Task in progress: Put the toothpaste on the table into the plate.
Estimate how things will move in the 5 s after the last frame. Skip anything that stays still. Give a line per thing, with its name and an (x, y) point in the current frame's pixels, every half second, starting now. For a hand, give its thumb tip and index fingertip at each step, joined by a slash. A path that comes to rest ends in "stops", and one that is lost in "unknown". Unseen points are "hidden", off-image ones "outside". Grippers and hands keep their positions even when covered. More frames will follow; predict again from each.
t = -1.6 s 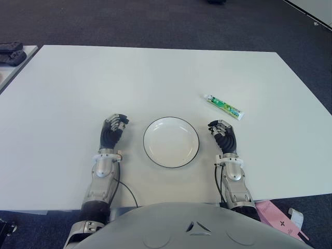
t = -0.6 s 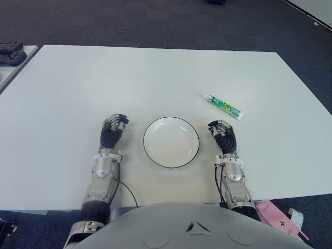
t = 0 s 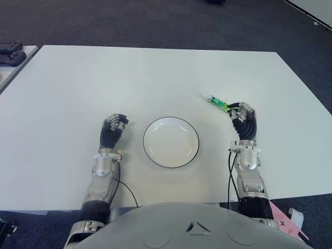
left robot hand: (122, 123)/(128, 121) (122, 123)/(128, 121) (122, 123)/(128, 121) (122, 123)/(128, 121) (122, 124)/(128, 121) (122, 124)/(128, 121) (122, 124)/(128, 122) (122, 125)/(128, 122) (122, 126)/(128, 123) (120, 128)/(126, 125) (118, 129)/(124, 127)
right robot hand: (231, 112)/(228, 107) (236, 97)/(237, 89) (241, 83)/(245, 71) (240, 75)/(247, 61) (232, 79)/(237, 67) (224, 87)/(227, 77) (218, 97)/(222, 88) (214, 106)/(217, 97) (212, 109)/(215, 99) stops

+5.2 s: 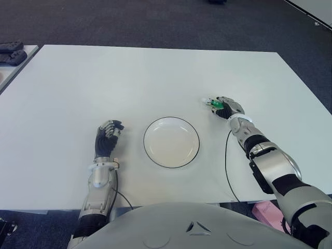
green toothpaste tube: (224, 107) (231, 107) (235, 107) (235, 107) (234, 105) (223, 91) (211, 89) (199, 100) (188, 112) (183, 124) (180, 131)
right robot hand: (212, 109)/(217, 98) (221, 106)/(224, 98) (225, 105)/(226, 97) (224, 104)/(226, 97) (223, 101)/(224, 94) (214, 85)/(214, 77) (202, 85)/(198, 75) (190, 98)/(184, 89) (180, 112)/(172, 106) (175, 125)/(166, 120) (172, 134)/(163, 128)

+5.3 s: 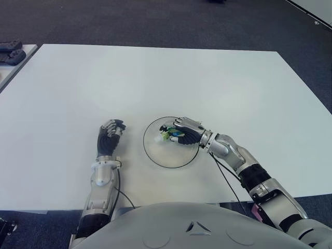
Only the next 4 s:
right robot hand: (170, 138)/(160, 129) (166, 143)/(159, 119) (169, 140)/(161, 116) (186, 129)/(179, 95) (202, 109)/(200, 88) (214, 106)/(213, 96) (217, 111)/(213, 106) (215, 117)/(209, 113) (215, 116)/(208, 111)

